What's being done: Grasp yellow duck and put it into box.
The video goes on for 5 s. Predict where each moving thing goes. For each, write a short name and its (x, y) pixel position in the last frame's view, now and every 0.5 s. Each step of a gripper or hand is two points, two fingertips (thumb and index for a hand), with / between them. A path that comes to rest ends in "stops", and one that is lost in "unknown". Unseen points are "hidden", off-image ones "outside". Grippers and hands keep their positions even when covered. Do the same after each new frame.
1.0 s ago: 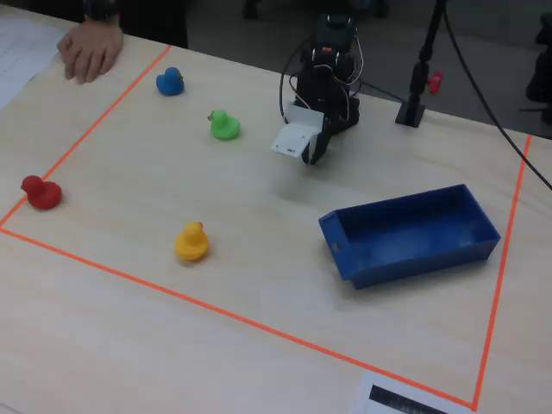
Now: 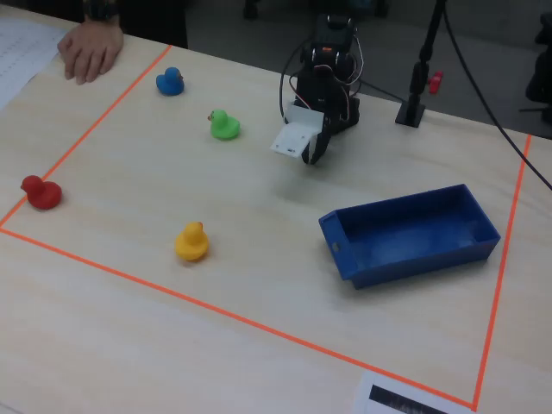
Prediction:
yellow rubber duck: (191, 242) (191, 242) (191, 242) (191, 242) (191, 242) (191, 242) (191, 242) (191, 242) (190, 242) (195, 234) (283, 180)
gripper: (308, 164)/(308, 165) (308, 164)/(308, 165) (308, 164)/(308, 165) (308, 164)/(308, 165) (306, 164)/(306, 164) (292, 168)/(292, 168) (250, 159)/(250, 160) (184, 216)/(191, 224) (187, 234)/(195, 249) (185, 232)/(187, 235) (272, 176)/(275, 178)

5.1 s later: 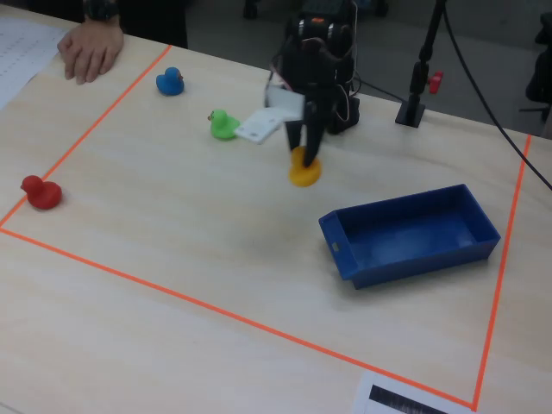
yellow rubber duck: (304, 167) (401, 139) (439, 170) (423, 222) (423, 230) stops
human hand: (64, 59)/(68, 78) (64, 59)/(68, 78) (64, 59)/(68, 78) (64, 59)/(68, 78) (64, 59)/(68, 78) (64, 59)/(68, 78) (64, 59)/(68, 78) (64, 59)/(68, 78) (54, 46)/(61, 64) (41, 26)/(50, 42) outside
gripper: (299, 165)/(303, 166) (399, 132)/(404, 132) (432, 169)/(439, 170) (413, 220)/(423, 223) (404, 219)/(419, 223) (327, 152)/(327, 152) (304, 165)/(304, 165) stops

